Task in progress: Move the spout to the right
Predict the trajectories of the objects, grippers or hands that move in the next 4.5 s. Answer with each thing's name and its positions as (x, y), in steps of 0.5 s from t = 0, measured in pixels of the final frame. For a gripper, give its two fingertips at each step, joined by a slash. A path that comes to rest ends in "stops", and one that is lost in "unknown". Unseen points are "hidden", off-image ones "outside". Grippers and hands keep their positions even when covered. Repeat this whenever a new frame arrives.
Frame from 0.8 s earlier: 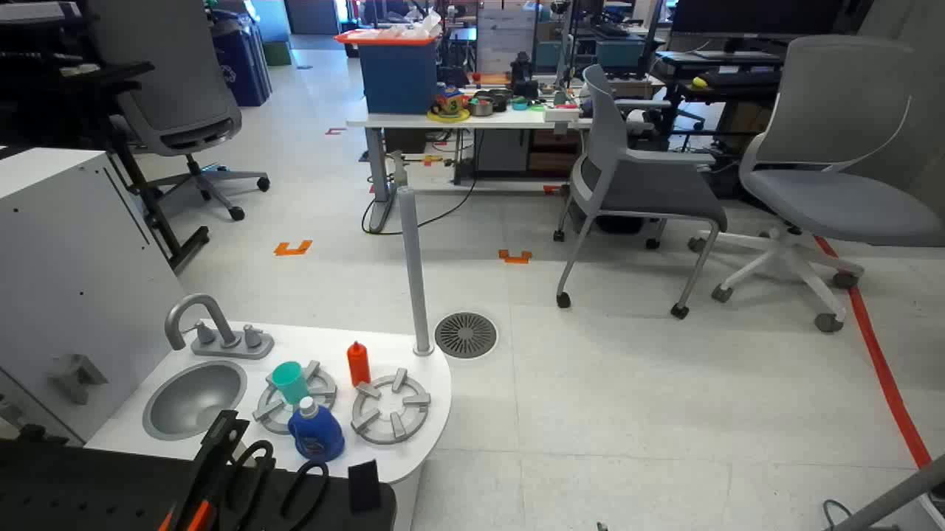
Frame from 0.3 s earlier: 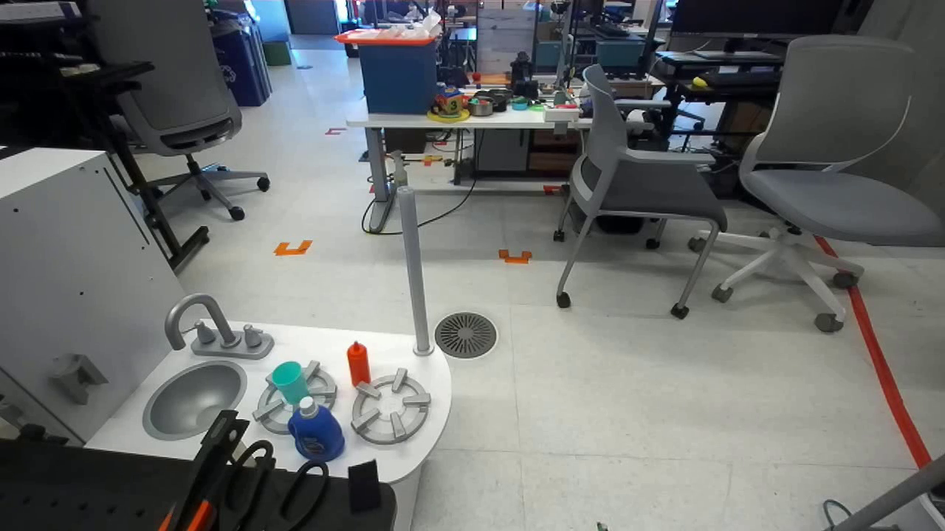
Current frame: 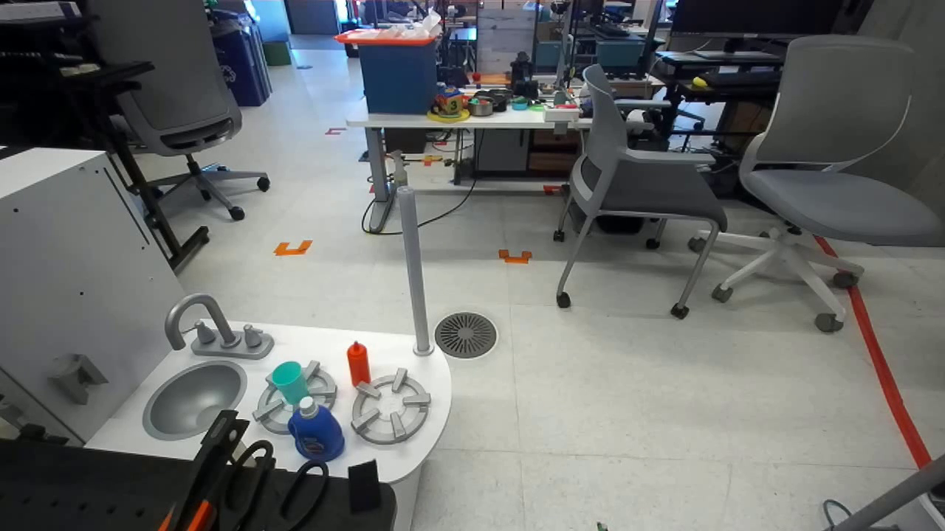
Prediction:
gray curved faucet spout: (199, 314) (199, 314) (199, 314) (199, 314) (199, 314) (199, 314) (200, 314) (208, 315) (216, 315) (223, 316)
gripper: outside outside (108, 249)/(56, 229) (183, 311)/(143, 295) (185, 334)/(145, 324) (200, 331)/(160, 326) (203, 335)/(162, 333) (231, 324)/(193, 320) (252, 325)/(220, 315) (296, 294)/(271, 278)

